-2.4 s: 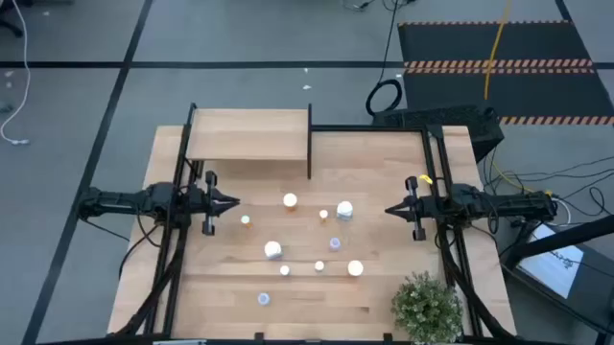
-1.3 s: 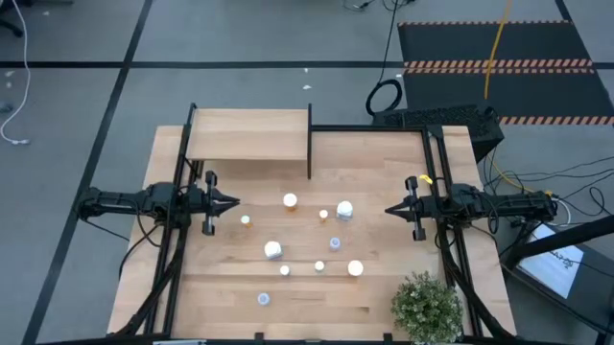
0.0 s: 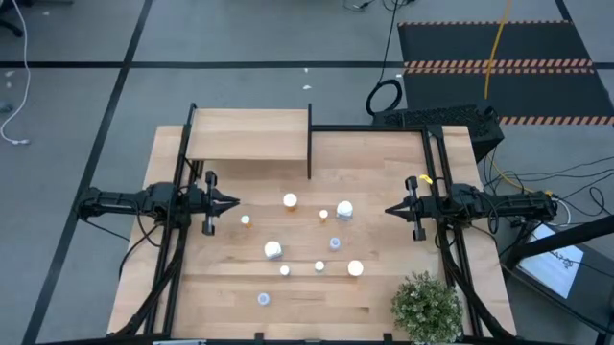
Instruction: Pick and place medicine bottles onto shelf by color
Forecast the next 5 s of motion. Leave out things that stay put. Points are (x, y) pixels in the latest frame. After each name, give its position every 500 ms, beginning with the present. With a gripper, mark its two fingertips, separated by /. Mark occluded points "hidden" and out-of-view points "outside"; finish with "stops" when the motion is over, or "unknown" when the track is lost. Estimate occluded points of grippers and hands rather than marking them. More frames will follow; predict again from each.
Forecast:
robot's left gripper: (240, 202)/(240, 204) (240, 202)/(240, 204) (240, 202)/(240, 204) (240, 202)/(240, 204) (240, 202)/(240, 204) (240, 202)/(240, 204) (236, 197)/(236, 199) (226, 181)/(225, 183) (229, 172)/(229, 174) (260, 202)/(260, 205) (262, 201)/(262, 203)
robot's right gripper: (384, 213)/(384, 213) (384, 213)/(384, 213) (384, 213)/(384, 213) (384, 213)/(384, 213) (384, 213)/(384, 213) (384, 213)/(384, 213) (384, 213)/(384, 213) (384, 210)/(384, 210) (384, 208)/(384, 208) (384, 204)/(384, 204) (393, 184)/(393, 184)

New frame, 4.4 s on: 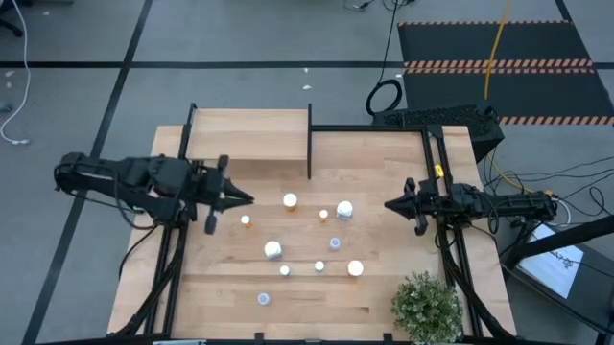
robot's left gripper: (257, 200)/(256, 202) (262, 201)/(262, 203) (264, 202)/(263, 204) (273, 208)/(272, 210) (275, 209)/(275, 212) (283, 213)/(283, 215) (290, 219)/(290, 225) (286, 223)/(286, 234) (284, 223)/(285, 235) (271, 243)/(271, 256) (274, 244)/(275, 268)
robot's right gripper: (384, 206)/(384, 206) (393, 189)/(393, 189) (379, 183)/(379, 183) (360, 189)/(361, 185) (347, 203)/(348, 195) (347, 203)/(349, 192) (346, 193)/(349, 182) (346, 191)/(349, 181) (347, 202)/(349, 192) (349, 220)/(351, 204) (349, 222)/(351, 205)

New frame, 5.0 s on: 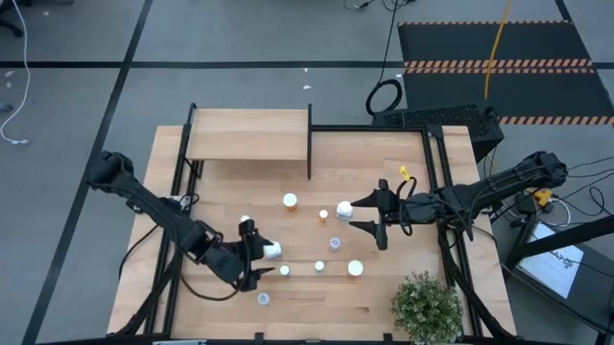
white medicine bottle with teal label: (273, 250) (273, 250) (273, 250) (273, 250) (273, 250) (273, 250) (273, 249) (273, 250) (272, 251) (270, 248) (265, 238)
robot's left gripper: (274, 244)/(275, 268) (275, 244)/(277, 269) (274, 245)/(277, 269) (270, 240)/(274, 264) (270, 234)/(275, 256) (271, 238)/(273, 254) (272, 237)/(276, 254) (275, 239)/(279, 256) (276, 245)/(277, 258) (274, 249)/(273, 262) (274, 250)/(272, 262)

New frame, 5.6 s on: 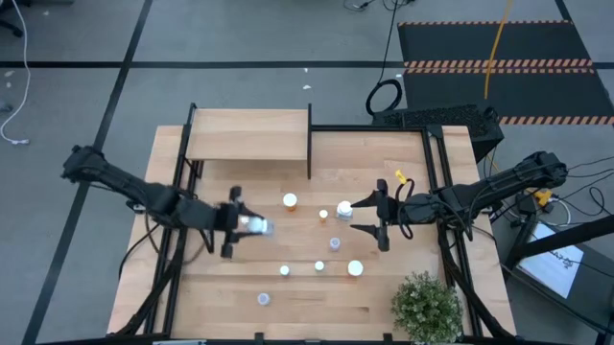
white medicine bottle with teal label: (260, 225) (252, 180) (248, 142) (244, 129) (250, 133) (264, 165) (284, 190) (301, 191) (311, 191) (312, 189) (313, 186)
robot's left gripper: (264, 217)/(263, 231) (253, 169)/(254, 183) (254, 129)/(256, 143) (243, 106)/(246, 119) (255, 127)/(254, 141) (271, 165)/(266, 181) (287, 184)/(281, 199) (304, 185)/(298, 200) (313, 187)/(307, 202) (314, 185)/(308, 199) (315, 177)/(310, 193)
robot's right gripper: (350, 225)/(351, 207) (350, 227)/(351, 209) (351, 227)/(351, 210) (350, 226)/(351, 208) (340, 194)/(345, 176) (306, 195)/(303, 176) (310, 196)/(303, 176) stops

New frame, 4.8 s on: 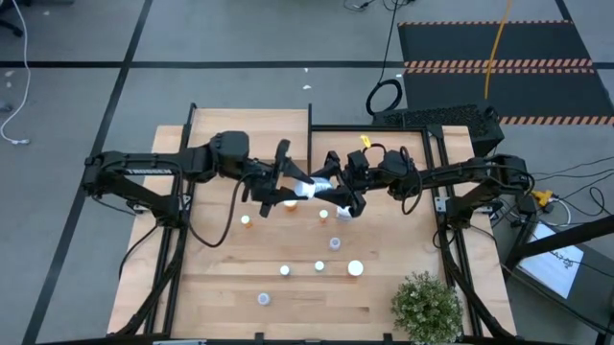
robot's left gripper: (314, 181)/(309, 195) (314, 179)/(310, 193) (313, 183)/(309, 196) (307, 181)/(303, 194) (306, 176)/(303, 191) (297, 164)/(297, 192) (281, 169)/(285, 193) (289, 166)/(296, 197) (301, 170)/(305, 201) (302, 175)/(305, 194) (302, 176)/(305, 195)

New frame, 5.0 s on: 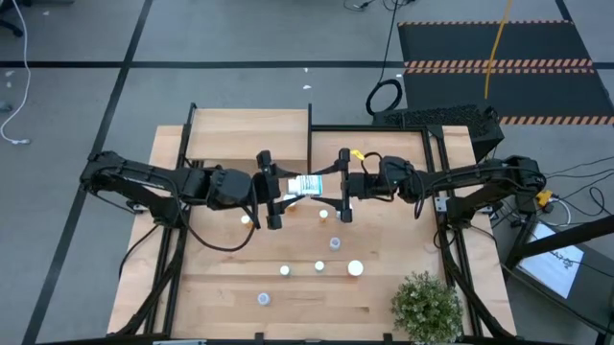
white medicine bottle with teal label: (305, 185) (279, 157) (253, 129) hidden hidden hidden hidden (208, 106) stops
robot's left gripper: (302, 176)/(305, 195) (288, 169)/(293, 188) (247, 126)/(257, 140) (208, 85)/(223, 93) (198, 90)/(214, 94) (201, 103)/(216, 105) (198, 104)/(213, 105) (201, 108)/(215, 109) (198, 111)/(212, 112) (195, 109)/(213, 112) (199, 107)/(217, 110)
robot's right gripper: (311, 197)/(310, 175) (311, 185)/(316, 160) (313, 183)/(318, 159) stops

